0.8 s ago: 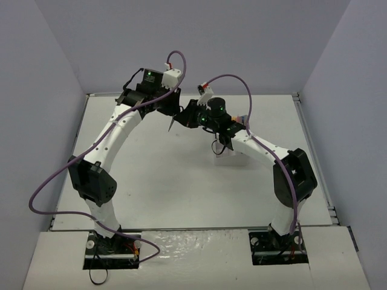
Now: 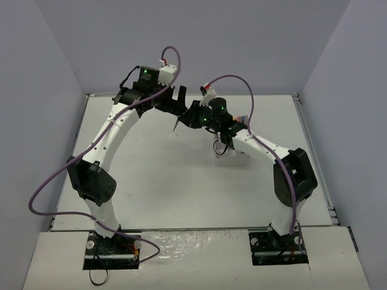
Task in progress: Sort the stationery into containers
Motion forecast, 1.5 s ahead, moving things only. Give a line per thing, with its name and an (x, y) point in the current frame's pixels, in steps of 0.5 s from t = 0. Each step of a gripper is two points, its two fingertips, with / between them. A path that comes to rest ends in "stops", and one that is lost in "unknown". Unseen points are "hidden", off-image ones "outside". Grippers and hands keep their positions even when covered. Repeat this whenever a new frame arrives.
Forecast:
black-handled scissors: (180, 118) (221, 106) (231, 129) (233, 146)
robot's left gripper: (170, 104)/(187, 111) (163, 107)/(181, 114) (146, 112)/(165, 117) (135, 112)/(154, 116)
robot's right gripper: (179, 118)/(179, 118) (220, 109)/(221, 109) (232, 134)/(233, 134) (230, 140)/(239, 140)

